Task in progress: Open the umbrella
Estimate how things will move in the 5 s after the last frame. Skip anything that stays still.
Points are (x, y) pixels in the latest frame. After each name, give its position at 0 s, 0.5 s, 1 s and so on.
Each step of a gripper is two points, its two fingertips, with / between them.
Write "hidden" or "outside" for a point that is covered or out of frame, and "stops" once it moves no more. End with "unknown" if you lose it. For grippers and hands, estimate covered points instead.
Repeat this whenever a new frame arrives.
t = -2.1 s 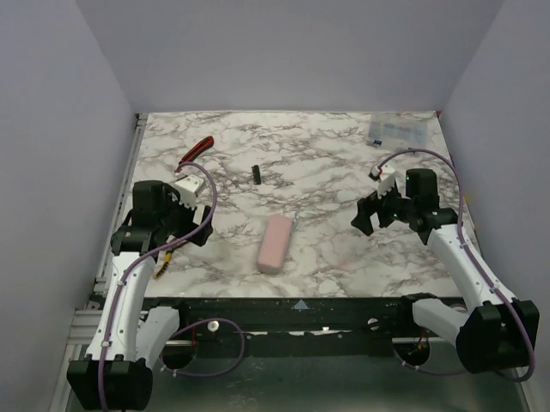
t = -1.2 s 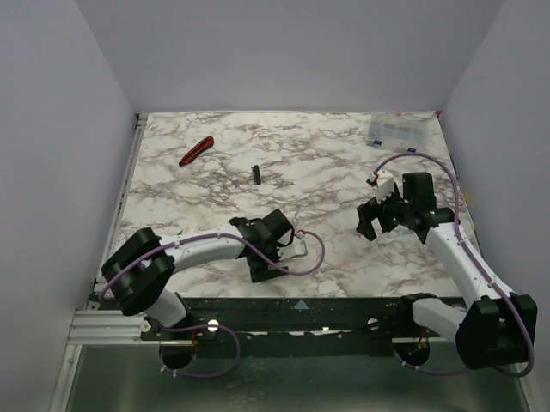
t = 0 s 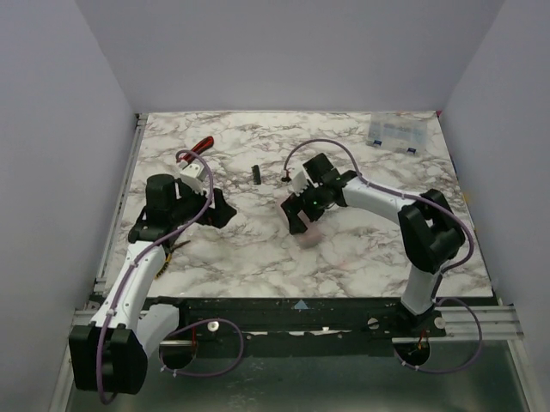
pink umbrella case: (298, 223) (304, 241) (304, 244) (308, 242) (328, 233) stops
robot's left gripper: (213, 201)/(236, 210) (228, 210)/(242, 223) (252, 241)/(252, 265) (255, 239)/(257, 255) (279, 230)/(282, 243) (292, 252)/(294, 262) (300, 243)/(303, 251) (301, 244)/(301, 245) (303, 254)/(304, 259) (293, 234)/(297, 242) (298, 229)/(303, 238)
robot's right gripper: (290, 233)/(305, 216) (324, 258)/(319, 233) (325, 252)/(317, 224) (317, 258)/(312, 233) (337, 245)/(336, 227) (341, 247)/(338, 229) stops

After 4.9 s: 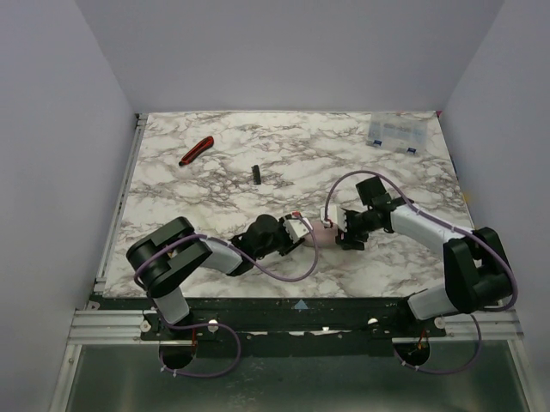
robot's left gripper: (298, 229)/(303, 238) (298, 231)/(304, 240) (302, 233)/(303, 236) (303, 240)/(303, 241) (303, 239)/(303, 240) (303, 234)/(303, 235) (303, 235)/(304, 235) (305, 232)/(305, 233) (309, 238)/(309, 238) (310, 239)/(310, 240) (303, 226)/(303, 226)
robot's right gripper: (342, 247)/(342, 230) (343, 250)/(343, 233) (344, 252)/(343, 235) (343, 252)/(343, 235) (339, 250)/(342, 235) (329, 251)/(337, 234) (312, 215)/(323, 208) (307, 217)/(315, 213) (314, 209)/(314, 208) (315, 204)/(322, 202) (330, 222)/(342, 208)

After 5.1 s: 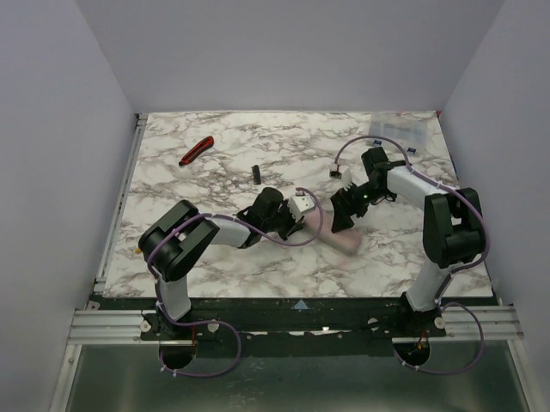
pink umbrella case: (332, 232) (332, 234) (329, 230) (324, 225) (319, 220) (330, 226) (331, 232) (331, 232) (329, 232) (327, 230) (324, 225)
robot's left gripper: (303, 226)/(303, 227) (304, 226)/(304, 227) (304, 230)/(304, 230) (306, 234)/(306, 234) (321, 247)/(321, 248) (312, 249)/(312, 250) (301, 243)/(301, 243) (302, 243)/(302, 243) (303, 243)/(303, 243) (300, 243)/(300, 243) (305, 240)/(305, 241)
robot's right gripper: (331, 230)/(342, 217) (330, 232)/(335, 227) (330, 235)/(332, 234) (331, 233)/(333, 232) (328, 219)/(331, 219) (336, 217)/(355, 216) (353, 226)/(358, 199) (347, 241)/(341, 212) (341, 240)/(333, 215) (338, 236)/(336, 222) (335, 229)/(338, 216)

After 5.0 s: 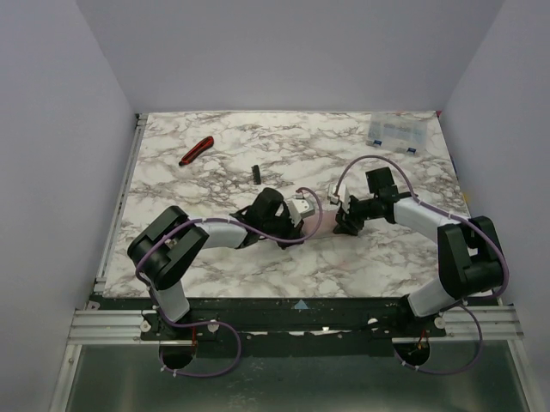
pink umbrella case: (324, 225) (329, 223) (333, 228) (328, 231) (326, 228) (323, 226) (317, 231) stops
robot's left gripper: (304, 242)/(305, 242) (307, 231)/(308, 232) (305, 232)/(305, 233) (307, 239)/(307, 240) (313, 242)/(317, 249) (278, 208)/(291, 231) (261, 195)/(278, 216) (265, 198)/(282, 213) (272, 201)/(281, 209) (296, 225)/(300, 229) (293, 231)/(297, 235)
robot's right gripper: (335, 229)/(337, 216) (335, 241)/(344, 221) (327, 226)/(334, 218) (324, 225)/(325, 224) (323, 218)/(324, 218) (321, 221)/(328, 216) (310, 240)/(314, 232) (306, 261)/(312, 245) (306, 248)/(309, 233) (308, 253)/(311, 242) (318, 230)/(328, 216)

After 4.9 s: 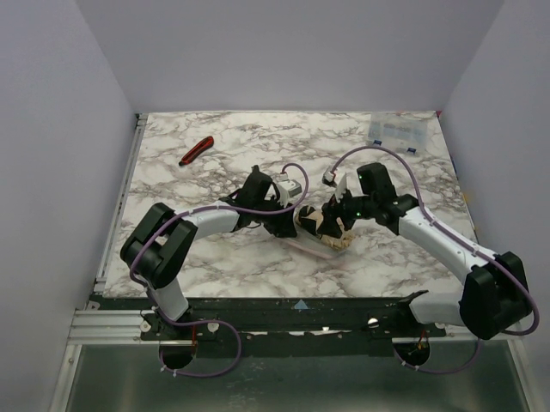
pink umbrella case: (316, 235) (316, 235) (335, 221) (382, 196) (394, 194) stops
beige and black folding umbrella: (325, 228) (325, 227) (345, 215) (391, 190) (405, 155) (352, 172) (326, 215) (314, 232) (310, 231) (311, 235) (309, 241)
robot's left gripper: (293, 231)/(297, 235) (293, 231)/(297, 235) (287, 223)/(298, 234) (230, 153)/(254, 171) (213, 178)/(239, 195) (221, 187)/(240, 213) (263, 213)/(272, 239) (273, 221)/(273, 222) (240, 203)/(241, 204) (257, 204)/(262, 230) (277, 221)/(276, 241)
robot's right gripper: (317, 230)/(326, 216) (317, 236)/(328, 220) (330, 217)/(330, 217) (392, 190)/(393, 190) (408, 148)/(409, 148) (354, 170)/(354, 169) (320, 223)/(320, 223) (321, 226)/(321, 225) (326, 227)/(326, 226) (324, 232)/(324, 231) (321, 237)/(322, 236)

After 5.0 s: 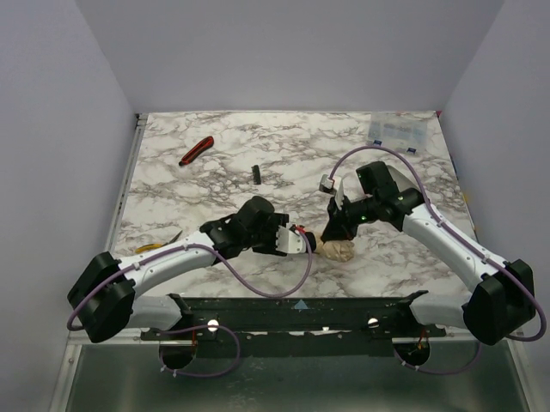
beige and black folding umbrella: (309, 241) (307, 239) (309, 238) (311, 238) (307, 234) (296, 226) (287, 224) (277, 223) (272, 217) stops
robot's left gripper: (277, 222)/(276, 240) (272, 235)/(271, 236) (272, 234)/(271, 236) (263, 221)/(262, 234) (229, 210)/(228, 218) (214, 199)/(214, 206) (210, 190)/(211, 210) (231, 178)/(239, 204) (280, 221)/(278, 238) (303, 234)/(300, 246) (305, 240)/(304, 245)
robot's right gripper: (321, 237)/(322, 236) (315, 249)/(322, 228) (314, 259)/(320, 236) (323, 251)/(326, 239) (334, 251)/(337, 238) (333, 241)/(337, 228) (326, 241)/(330, 230) (318, 250)/(321, 244) (309, 240)/(310, 241) stops

